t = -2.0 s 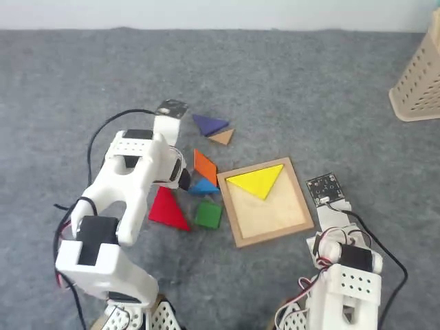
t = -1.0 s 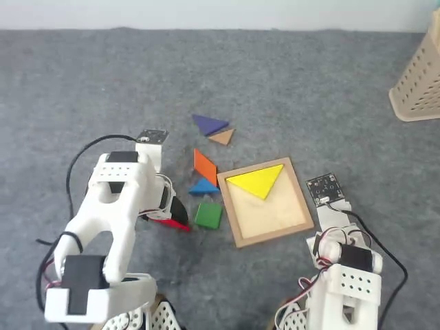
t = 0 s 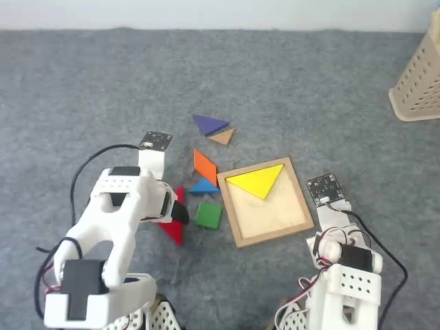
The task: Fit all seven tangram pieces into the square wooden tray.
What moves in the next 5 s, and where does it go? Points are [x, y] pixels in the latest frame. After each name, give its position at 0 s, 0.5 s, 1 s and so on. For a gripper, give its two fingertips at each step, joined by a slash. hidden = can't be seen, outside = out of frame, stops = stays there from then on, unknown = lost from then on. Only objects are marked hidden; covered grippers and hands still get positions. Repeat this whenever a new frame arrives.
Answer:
small blue triangle: [203, 187] [203, 187] [203, 187] [203, 187] [203, 187] [205, 188] [208, 191] stops
left gripper: [158, 218]/[186, 223] [160, 215]/[185, 220] [162, 212]/[184, 217] [164, 208]/[183, 214] [159, 209]/[180, 217] [158, 210]/[180, 219] [163, 210]/[182, 218] [165, 210]/[184, 219] [166, 211]/[187, 220] [167, 212]/[188, 222] [167, 212]/[189, 223]

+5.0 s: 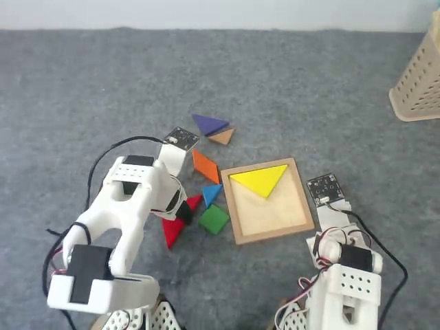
left gripper: [167, 212]/[189, 223] [167, 213]/[189, 224] [167, 214]/[189, 225] [167, 215]/[188, 226] [168, 216]/[185, 226] [168, 216]/[182, 226] [166, 217]/[180, 226] [165, 216]/[184, 230] [164, 210]/[183, 223] [163, 204]/[182, 216] [169, 203]/[186, 215]

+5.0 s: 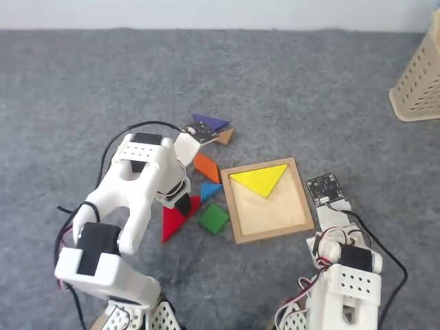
large red triangle: [175, 213] [174, 219] [176, 234] [174, 237] [170, 237] [165, 233] [178, 210] [217, 193] [236, 190] [236, 193] [237, 197]
left gripper: [169, 203]/[186, 215] [171, 208]/[188, 224] [171, 221]/[186, 232] [170, 224]/[184, 233] [171, 229]/[183, 238] [170, 230]/[180, 237] [180, 208]/[188, 214] [215, 191]/[223, 194] [232, 187]/[241, 188] [231, 190]/[240, 190] [232, 194]/[241, 194]

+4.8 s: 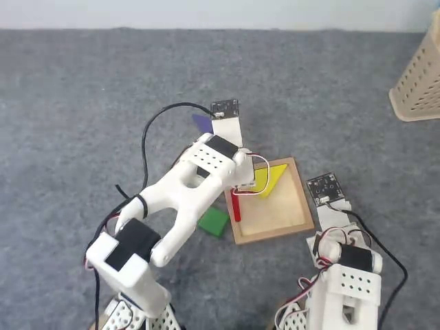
large red triangle: [236, 194] [238, 203] [238, 206] [239, 201] [241, 203] [245, 202] [253, 204] stops
left gripper: [231, 191]/[240, 190] [234, 199]/[243, 199] [233, 201]/[242, 201] [234, 197]/[243, 197] [234, 197]/[254, 195] [239, 193]/[265, 192] [224, 172]/[249, 170] [114, 150]/[138, 141] [95, 167]/[116, 158] [103, 184]/[123, 177] [106, 189]/[126, 183]

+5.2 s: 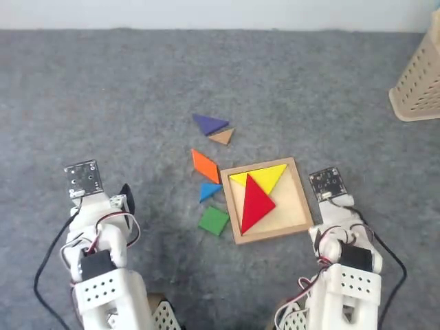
large red triangle: [255, 205] [255, 205] [255, 205] [255, 205] [253, 205] [249, 205] [244, 205] [244, 205] [244, 205] [243, 204] [241, 203]
left gripper: [107, 190]/[126, 184] [112, 202]/[131, 197] [116, 210]/[135, 206] stops
right gripper: [323, 225]/[330, 223] [302, 196]/[309, 194] [274, 189]/[280, 186] [277, 188]/[283, 185] [273, 193]/[280, 191] [264, 198]/[270, 195] [259, 199]/[265, 197] [294, 192]/[300, 190] [293, 200]/[303, 197] [295, 198]/[305, 196] [297, 197]/[306, 196]

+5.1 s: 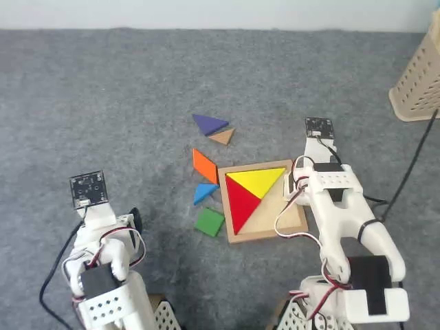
large red triangle: [241, 203] [229, 207] [240, 207] [244, 206] stops
large yellow triangle: [257, 180] [246, 182] [257, 183] [261, 183] stops
square wooden tray: [262, 201] [251, 203] [262, 204] [265, 203] stops
green square: [209, 222] [201, 225] stops
small blue triangle: [203, 192] [195, 195] stops
orange parallelogram: [205, 166] [198, 165] [196, 165] [196, 165] [196, 165] [196, 165] [196, 165] hidden hidden hidden [197, 164]
right gripper: [298, 197]/[307, 196] [287, 199]/[295, 198] [297, 198]/[305, 197] [290, 191]/[299, 189] [277, 183]/[287, 180] [263, 175]/[274, 171] [213, 164]/[223, 158] [195, 185]/[203, 175] [195, 190]/[203, 179] [201, 184]/[208, 175] [209, 178]/[217, 170]

